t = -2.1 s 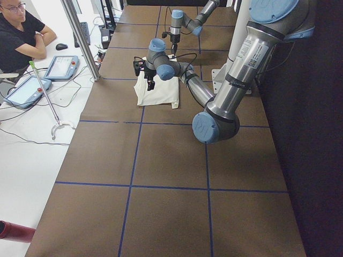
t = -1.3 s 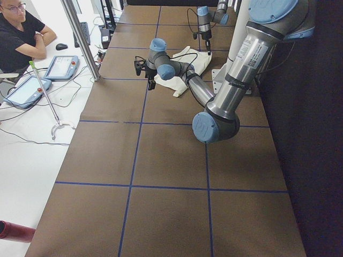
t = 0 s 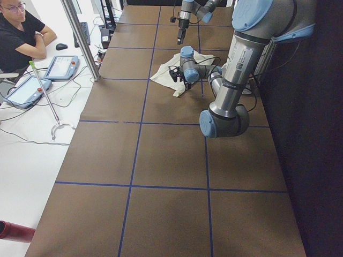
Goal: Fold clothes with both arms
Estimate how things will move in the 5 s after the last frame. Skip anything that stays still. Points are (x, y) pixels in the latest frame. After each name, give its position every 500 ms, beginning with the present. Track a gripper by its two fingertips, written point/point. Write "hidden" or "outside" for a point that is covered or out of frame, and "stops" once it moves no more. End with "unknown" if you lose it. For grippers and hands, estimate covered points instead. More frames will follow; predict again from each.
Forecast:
cream cloth garment: (182, 71) (181, 71) (181, 71) (177, 73) (168, 77) (160, 81) stops
robot's left gripper: (186, 90)/(181, 82) (186, 93)/(181, 86) (184, 92)/(182, 89) (176, 91)/(176, 91) (150, 95)/(150, 94) (133, 91)/(133, 91) (130, 94)/(130, 93) (130, 95)/(128, 86) (140, 88)/(139, 77) (148, 82)/(148, 71) (149, 84)/(149, 73)
robot's right gripper: (179, 45)/(182, 44) (178, 46)/(181, 45) (178, 47)/(180, 46) (177, 46)/(180, 46) (176, 46)/(179, 45) (175, 44)/(178, 44) (175, 44)/(178, 44) (174, 47)/(177, 45) (177, 57)/(178, 52) (185, 69)/(186, 61) (186, 74)/(186, 66)

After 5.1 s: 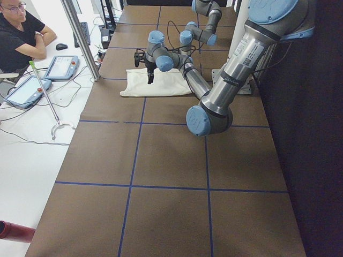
robot's left gripper: (149, 84)/(149, 73) (149, 85)/(149, 74) (149, 86)/(148, 75) (149, 86)/(149, 75) (149, 85)/(149, 74) (149, 85)/(149, 74) (159, 87)/(157, 77) (181, 89)/(177, 80) (194, 93)/(190, 85) (196, 94)/(192, 88) (192, 95)/(189, 89)
robot's right gripper: (186, 74)/(186, 66) (186, 73)/(185, 65) (186, 73)/(185, 64) (185, 72)/(184, 63) (182, 68)/(182, 60) (181, 63)/(180, 54) (179, 61)/(178, 54) (179, 60)/(178, 54) stops

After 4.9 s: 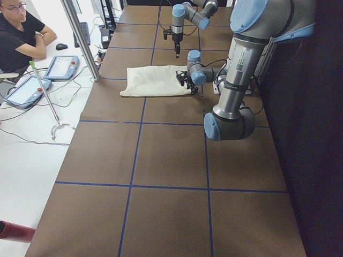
robot's right gripper: (178, 58)/(177, 52) (178, 58)/(177, 52) (178, 59)/(177, 52) (183, 63)/(185, 57) (184, 72)/(189, 67) (186, 74)/(192, 69) (187, 74)/(193, 69) (189, 75)/(192, 71) (189, 75)/(192, 72) (188, 73)/(189, 73) (188, 73)/(188, 72)

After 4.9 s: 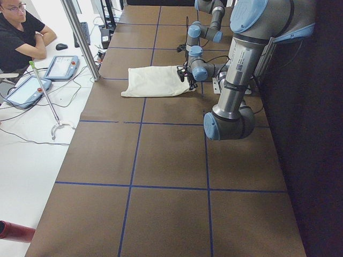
cream cloth garment: (160, 81) (164, 81) (168, 80) (166, 80) (160, 81) (157, 81) (154, 81) (152, 81) (150, 81) stops
robot's left gripper: (191, 90)/(191, 89) (194, 84)/(194, 83) (203, 79)/(203, 78) (196, 74)/(196, 73) (168, 73)/(168, 72) (155, 80)/(155, 80) (150, 82)/(150, 81) (144, 82)/(144, 81) (142, 81)/(141, 79) (133, 89)/(129, 80) (141, 91)/(137, 79)
robot's right gripper: (188, 73)/(188, 73) (192, 70)/(192, 69) (201, 66)/(202, 66) (191, 62)/(191, 62) (168, 61)/(168, 61) (154, 63)/(154, 63) (150, 65)/(151, 65) (146, 64)/(147, 64) (143, 65)/(146, 63) (138, 60)/(147, 57) (139, 56)/(146, 53)

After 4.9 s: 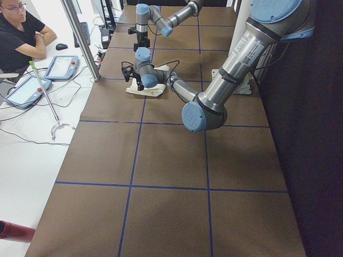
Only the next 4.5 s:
robot's left gripper: (139, 90)/(135, 79) (139, 99)/(136, 86) (115, 132)/(121, 117) (98, 175)/(114, 160) (117, 187)/(132, 170) (128, 195)/(137, 175) (137, 186)/(144, 167) (140, 183)/(146, 165) stops
robot's right gripper: (139, 58)/(146, 54) (139, 41)/(144, 38) (144, 25)/(145, 21) (154, 10)/(152, 6) (159, 5)/(157, 1) (165, 7)/(165, 3) (168, 5)/(168, 1) stops

